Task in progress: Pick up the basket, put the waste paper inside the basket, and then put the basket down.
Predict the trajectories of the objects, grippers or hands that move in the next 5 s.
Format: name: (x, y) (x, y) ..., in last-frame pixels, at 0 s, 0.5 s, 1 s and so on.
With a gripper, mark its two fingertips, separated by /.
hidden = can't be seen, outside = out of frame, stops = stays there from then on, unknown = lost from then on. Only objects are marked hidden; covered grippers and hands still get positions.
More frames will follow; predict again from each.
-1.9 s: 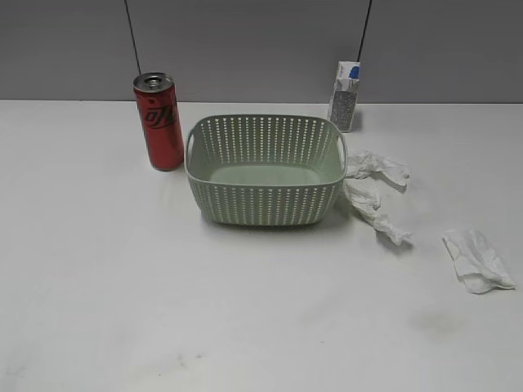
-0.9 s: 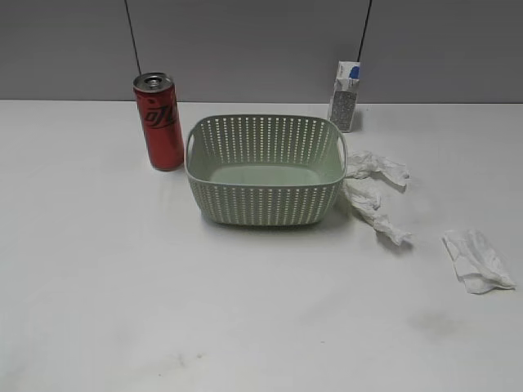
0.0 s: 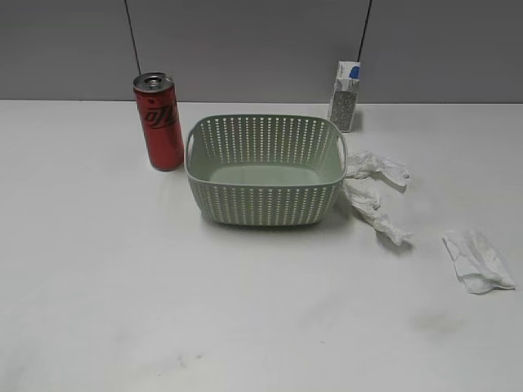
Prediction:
green plastic basket: (266, 170) (266, 170) (266, 170) (266, 170) (260, 163) (245, 146) (230, 129) (215, 151) (202, 178) stops
flat folded white tissue: (478, 261) (478, 261) (478, 261) (478, 261) (478, 261) (478, 261) (478, 261) (478, 261) (478, 261) (478, 261) (458, 230)
robot's left gripper: outside outside (72, 93)/(120, 105) (151, 131)/(193, 137) (170, 161)/(208, 166) (200, 173)/(200, 173) (158, 120)/(158, 120) (136, 148)/(136, 148) (122, 164)/(122, 164) stops
robot's right gripper: outside outside outside outside outside outside outside outside (515, 233)/outside (457, 261)/(496, 261) (469, 253)/(470, 253)

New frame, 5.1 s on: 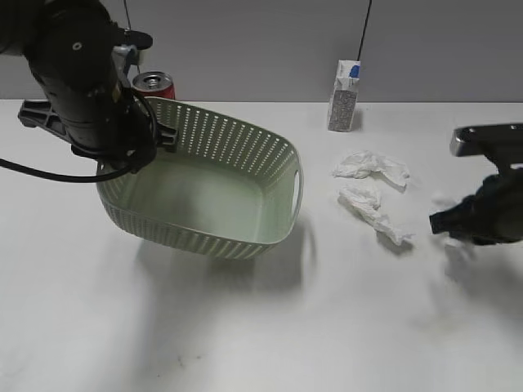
green plastic basket: (200, 179) (202, 180) (203, 180) (203, 180) (202, 181) (202, 181) (204, 181) (206, 181) (211, 176) stops
flat folded white tissue: (454, 224) (280, 117) (245, 217) (244, 218) (244, 219) (244, 219) (245, 219) (246, 218) (249, 215) stops
long twisted white tissue: (373, 212) (373, 212) (373, 212) (373, 212) (372, 212) (351, 159) (285, 104) (239, 181) (233, 192) stops
robot's left gripper: (121, 166)/(121, 166) (122, 167)/(122, 167) (123, 168)/(123, 168) (121, 169)/(121, 169) (121, 170)/(121, 170) (121, 170)/(121, 170) (122, 170)/(122, 170) (127, 170)/(127, 170) (132, 167)/(132, 167) stops
robot's right gripper: (458, 236)/(458, 236) (277, 125)/(278, 124) (214, 154)/(260, 136) (359, 167)/(401, 158) (356, 225)/(386, 217) (379, 125)/(379, 125) (262, 124)/(264, 123) (226, 156)/(270, 141) (365, 108)/(405, 103) (346, 158)/(379, 149) (359, 176)/(366, 174)

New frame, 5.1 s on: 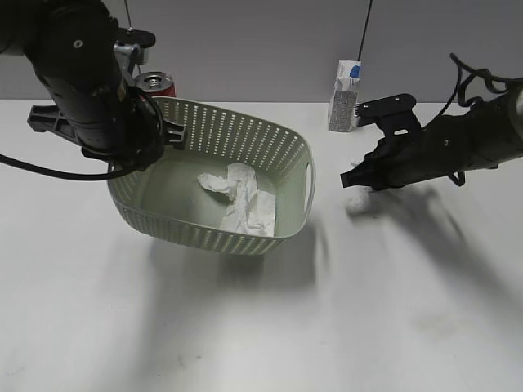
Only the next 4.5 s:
green plastic basket: (212, 176) (213, 174) (215, 174) (220, 171) (247, 169) (272, 176) (280, 177) stops
flat folded white tissue: (250, 214) (252, 213) (255, 211) (261, 208) (289, 202) (306, 197) (311, 191) stops
long twisted white tissue: (234, 191) (235, 190) (238, 189) (244, 187) (267, 182) (287, 184) (293, 183) stops
crumpled white tissue: (368, 174) (314, 89) (252, 135) (270, 190) (285, 176) (301, 178) stops
robot's left gripper: (132, 167)/(132, 167) (133, 166)/(133, 166) (135, 166)/(135, 166) (139, 165)/(139, 165) (166, 169)/(166, 169) (212, 169)/(212, 169) (187, 179)/(227, 185) (132, 97)/(185, 112) outside/(11, 78) outside
robot's right gripper: (363, 178)/(367, 177) (367, 27)/(370, 26) (234, 155)/(242, 152) (224, 145)/(266, 126) (423, 101)/(470, 94) outside outside outside outside outside

